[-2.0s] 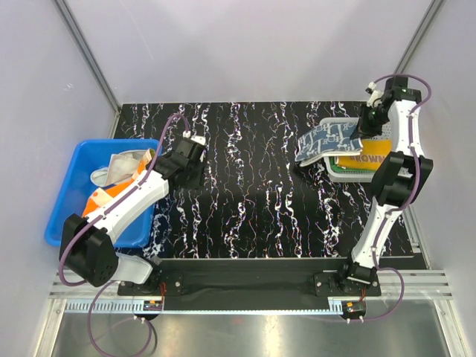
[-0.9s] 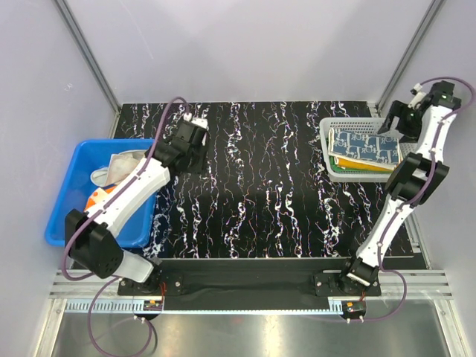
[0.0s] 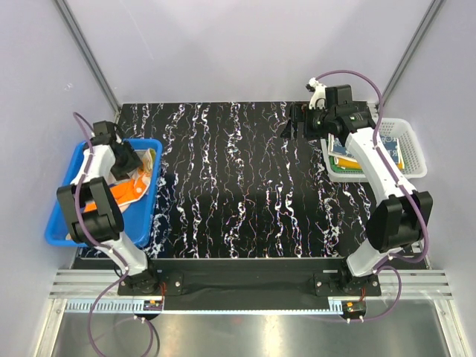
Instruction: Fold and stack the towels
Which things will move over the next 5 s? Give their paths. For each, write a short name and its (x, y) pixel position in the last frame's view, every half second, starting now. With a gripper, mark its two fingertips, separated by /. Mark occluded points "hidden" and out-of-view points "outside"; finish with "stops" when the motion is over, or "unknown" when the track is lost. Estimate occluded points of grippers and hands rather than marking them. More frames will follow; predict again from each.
orange fox towel: (121, 188) (126, 172) (210, 141) (238, 191) (241, 208) stops
robot's left gripper: (129, 177)/(141, 170) (131, 154)/(131, 154) (206, 102)/(206, 102) (233, 235)/(236, 235) (206, 158)/(218, 156) (210, 164)/(219, 163) (212, 163)/(220, 162) (213, 163)/(219, 163) (221, 163)/(221, 163) stops
robot's right gripper: (281, 135)/(302, 135) (281, 134)/(302, 134) (294, 120)/(316, 123) (298, 167)/(321, 172) (283, 155)/(292, 158) (273, 157)/(281, 158) (268, 161)/(276, 162) (270, 167)/(277, 167) (273, 168)/(274, 168) (269, 163)/(277, 163) (271, 165)/(276, 164)

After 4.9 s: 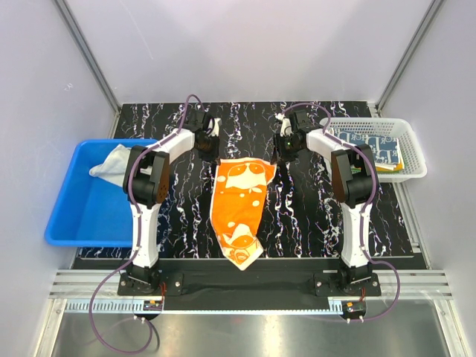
orange fox towel: (241, 208) (241, 208) (252, 197) (263, 186) (275, 175) (262, 167) (249, 160) (245, 168) (245, 175) (245, 180) (245, 181)
robot's left gripper: (220, 163)/(220, 163) (219, 164)/(219, 164) (217, 143)/(217, 143) (220, 114)/(220, 114) (220, 134)/(220, 134) (219, 108)/(219, 108) (214, 110)/(214, 110) (216, 139)/(216, 139) (214, 160)/(214, 160) (214, 176)/(214, 176) (212, 172)/(212, 172)
robot's right gripper: (271, 164)/(277, 164) (274, 166)/(274, 166) (290, 144)/(290, 144) (319, 109)/(319, 109) (341, 136)/(341, 136) (310, 105)/(310, 105) (283, 106)/(283, 106) (282, 138)/(282, 138) (279, 163)/(279, 163) (279, 179)/(279, 179) (281, 174)/(281, 174)

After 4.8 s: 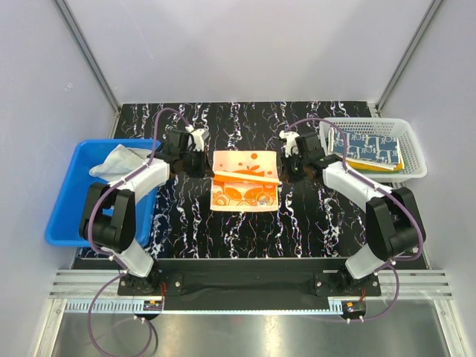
orange fox towel: (245, 181) (244, 183) (246, 185) (248, 187) (251, 189) stops
robot's left gripper: (213, 174)/(213, 174) (211, 178)/(211, 178) (203, 190)/(208, 190) (213, 202)/(217, 202) (208, 201)/(216, 201) (221, 158)/(225, 158) (221, 165)/(225, 165) (218, 149)/(225, 151) (218, 158)/(224, 161) (220, 160)/(223, 162) (223, 162)/(223, 162)
robot's right gripper: (281, 179)/(281, 179) (279, 182)/(279, 182) (278, 204)/(282, 202) (273, 202)/(278, 202) (277, 208)/(283, 208) (276, 160)/(279, 160) (274, 167)/(276, 166) (273, 150)/(279, 148) (274, 161)/(281, 158) (279, 160)/(283, 158) (280, 162)/(280, 162)

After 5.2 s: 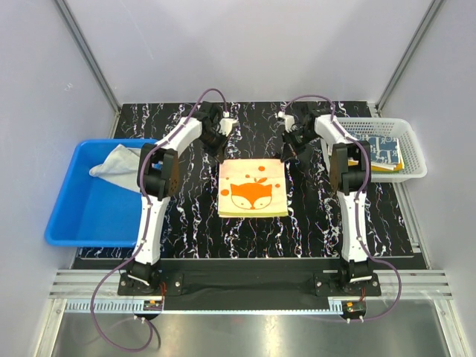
orange fox towel: (253, 188) (254, 179) (255, 182) (256, 187) (256, 191) stops
robot's left gripper: (222, 162)/(222, 162) (222, 151)/(222, 151) (222, 154)/(222, 154) (223, 168)/(223, 168) (222, 188)/(222, 188) (220, 201)/(223, 202) (227, 197)/(230, 199) (223, 201)/(227, 201) (227, 184)/(233, 185) stops
robot's right gripper: (282, 161)/(282, 161) (284, 149)/(284, 149) (287, 153)/(287, 153) (290, 164)/(290, 164) (289, 188)/(289, 188) (287, 198)/(291, 191) (278, 182)/(279, 182) (283, 193)/(283, 193) (285, 182)/(285, 182) (287, 173)/(289, 173) (284, 204)/(285, 204)

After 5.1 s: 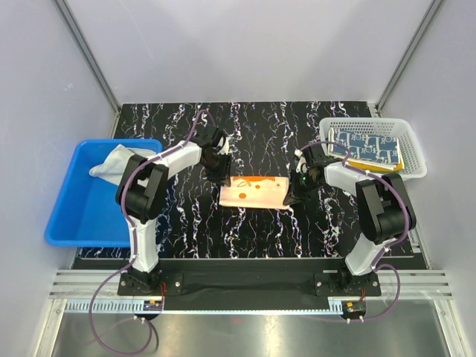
orange fox towel: (254, 192) (253, 192) (251, 191) (249, 191) (246, 191) (250, 190) (273, 178) (304, 161) (335, 145) (356, 141) (358, 141)
robot's left gripper: (224, 184)/(230, 185) (218, 161)/(226, 162) (206, 166)/(215, 168) (205, 167)/(214, 168) (205, 167)/(214, 168) (205, 167)/(214, 168) (205, 167)/(214, 169) (207, 168)/(215, 170) stops
robot's right gripper: (284, 203)/(285, 203) (282, 188)/(292, 191) (277, 191)/(285, 193) (277, 193)/(283, 194) (275, 194)/(278, 195) (278, 192)/(278, 192) (291, 171)/(291, 171) (332, 143)/(332, 143) (365, 142)/(365, 142) (384, 138)/(384, 138) (387, 140)/(387, 140)

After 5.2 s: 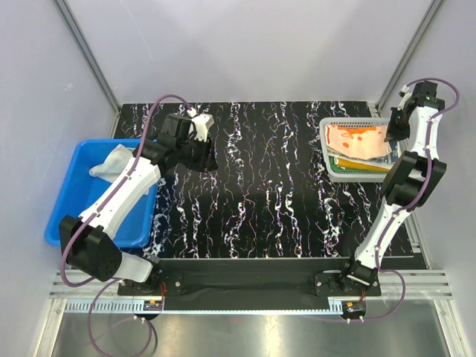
light grey towel: (127, 168) (127, 168) (127, 168) (127, 168) (128, 168) (132, 162) (153, 150) (218, 183) (232, 214) (236, 216) (236, 216)
blue plastic bin: (104, 193) (104, 193) (104, 193) (104, 193) (106, 190) (112, 183) stops
robot's left gripper: (209, 165)/(217, 167) (208, 164)/(217, 166) (208, 163)/(217, 166) (169, 141)/(186, 140) (123, 168)/(138, 160) (131, 167)/(131, 167) (175, 105)/(175, 105) (252, 193)/(253, 193) (248, 198)/(257, 202) (195, 193)/(206, 192) (192, 191)/(203, 189)
robot's right gripper: (387, 140)/(387, 140) (392, 140)/(392, 140) (393, 137)/(405, 141) (343, 123)/(366, 130) (293, 128)/(314, 132) (290, 133)/(311, 137) (292, 121)/(312, 127) (309, 136)/(333, 141) (296, 155)/(316, 160) (245, 183)/(257, 182) (257, 201)/(257, 201)

